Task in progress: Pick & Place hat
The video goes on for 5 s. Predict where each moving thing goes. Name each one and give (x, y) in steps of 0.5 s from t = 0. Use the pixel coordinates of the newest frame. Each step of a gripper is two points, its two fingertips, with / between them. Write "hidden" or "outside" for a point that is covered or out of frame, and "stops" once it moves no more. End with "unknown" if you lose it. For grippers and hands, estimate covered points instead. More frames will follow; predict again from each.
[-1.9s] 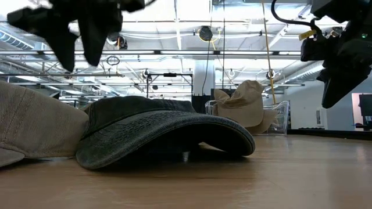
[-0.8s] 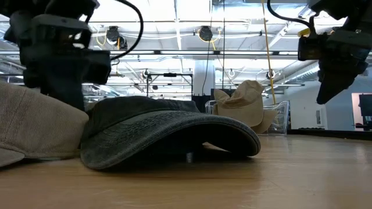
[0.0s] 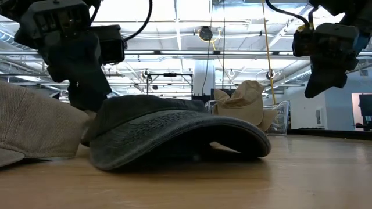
dark denim cap: (173, 132) (203, 136) (226, 105) (226, 70) (184, 55) (160, 66) (144, 95) (145, 95) stops
robot's left gripper: (112, 113)/(106, 93) (124, 123)/(125, 97) (182, 82)/(183, 81) (198, 9)/(198, 9) (177, 24)/(177, 24) (157, 47)/(157, 47) (135, 77)/(135, 77) (126, 97)/(126, 97) (132, 91)/(133, 92) (130, 79)/(133, 80) (130, 38)/(132, 37)
robot's right gripper: (305, 98)/(305, 98) (305, 97)/(305, 97) (303, 96)/(303, 96) (296, 91)/(296, 91) (273, 84)/(273, 84) (250, 97)/(250, 97) (245, 97)/(245, 97) stops

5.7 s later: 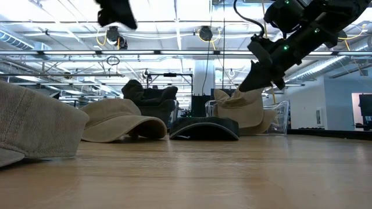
tan cap: (32, 125) (32, 125) (32, 125) (32, 125) (32, 125) (32, 125) (28, 127) (79, 95) (130, 63) (181, 31) (203, 47)
robot's left gripper: (137, 30)/(137, 30) (106, 48)/(106, 48) (80, 25)/(80, 25) (68, 24)/(68, 23) (67, 25)/(67, 24) (66, 24)/(66, 23) (66, 25)/(66, 24) (64, 28)/(64, 27) (61, 26)/(61, 25) (66, 26)/(65, 25) (90, 22)/(90, 22)
robot's right gripper: (239, 91)/(239, 91) (224, 64)/(224, 64) (180, 44)/(180, 44) (173, 84)/(178, 90) (108, 107)/(124, 121) (60, 125)/(84, 138) (3, 114)/(35, 128) (9, 130)/(16, 133) (109, 47)/(110, 47) (227, 26)/(227, 26) (249, 24)/(249, 24)

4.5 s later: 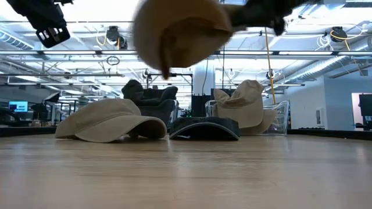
tan cap: (181, 31) (203, 47) (225, 62) (232, 81) (235, 99) stops
robot's left gripper: (66, 26)/(65, 25) (90, 22)/(90, 22) (107, 24)/(107, 24) (112, 27)/(112, 27) (113, 28)/(113, 28) (113, 29)/(113, 28) (112, 28)/(113, 28) (112, 27)/(112, 27) (111, 25)/(111, 25) (117, 17)/(117, 17) (131, 22)/(131, 22)
robot's right gripper: (227, 26)/(227, 26) (249, 24)/(249, 24) (249, 44)/(249, 44) (242, 61)/(242, 61) (245, 81)/(245, 81) (248, 85)/(248, 85) (252, 83)/(255, 82) (259, 51)/(264, 54) (233, 30)/(233, 30) (233, 62)/(233, 62) (303, 91)/(303, 91)

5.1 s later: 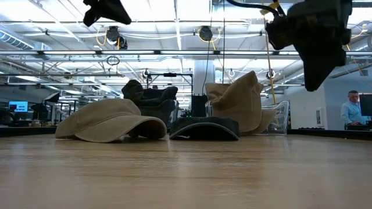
tan cap: (112, 121) (112, 121) (112, 121) (112, 121) (112, 121) (112, 121) (112, 121) (112, 121) (112, 121) (116, 108) (130, 78)
robot's left gripper: (132, 24)/(132, 24) (113, 61)/(113, 61) (121, 73)/(121, 72) (123, 83)/(123, 83) (83, 97)/(83, 97) (78, 102)/(85, 99) (74, 94)/(90, 88) (75, 111)/(83, 113) (82, 140)/(86, 141) (79, 133)/(80, 133) (100, 68)/(100, 68)
robot's right gripper: (308, 94)/(308, 94) (331, 120)/(331, 120) (320, 111)/(320, 111) (299, 106)/(299, 106) (291, 104)/(291, 104) (288, 103)/(288, 103) (282, 104)/(282, 104) (276, 102)/(276, 102) (277, 102)/(277, 102) (273, 98)/(273, 98) (245, 82)/(245, 82)

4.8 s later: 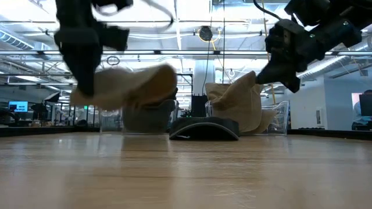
tan cap: (124, 88) (138, 62) (152, 36) (162, 20) (164, 23) (170, 30) (197, 44) (231, 44) (229, 48) (221, 61) (218, 74)
robot's left gripper: (88, 100)/(88, 100) (109, 45)/(108, 46) (128, 37)/(128, 38) (131, 37)/(130, 38) (136, 40)/(133, 43) (141, 42)/(139, 45) (138, 50)/(138, 51) (128, 59)/(131, 59) (146, 61)/(148, 56) (149, 63)/(150, 60) (147, 65)/(147, 61)
robot's right gripper: (255, 83)/(255, 83) (230, 69)/(230, 73) (202, 36)/(203, 51) (182, 13)/(180, 31) (179, 12)/(179, 15) (183, 20)/(183, 21) (203, 39)/(203, 39) (240, 39)/(240, 40) (238, 42)/(238, 42) (221, 55)/(221, 56) (224, 75)/(224, 75)

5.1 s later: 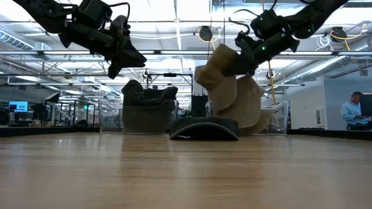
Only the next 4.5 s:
tan cap: (237, 102) (240, 104) (244, 107) stops
tan cap: (217, 76) (224, 86) (230, 96) (232, 97) (234, 100) stops
robot's left gripper: (147, 65)/(147, 61) (147, 64)/(147, 60) (148, 62)/(148, 58) (151, 54)/(152, 50) (153, 50)/(154, 47) (170, 47)/(172, 44) (173, 60)/(177, 55) (194, 59)/(198, 56) (198, 63)/(202, 60) (202, 90)/(207, 88)
robot's right gripper: (226, 80)/(226, 80) (233, 96)/(233, 96) (233, 88)/(237, 92) (246, 53)/(251, 59) (243, 37)/(247, 43) (252, 55)/(252, 56) (290, 81)/(290, 81) (290, 78)/(290, 78) (290, 78)/(290, 78) (296, 93)/(296, 93)

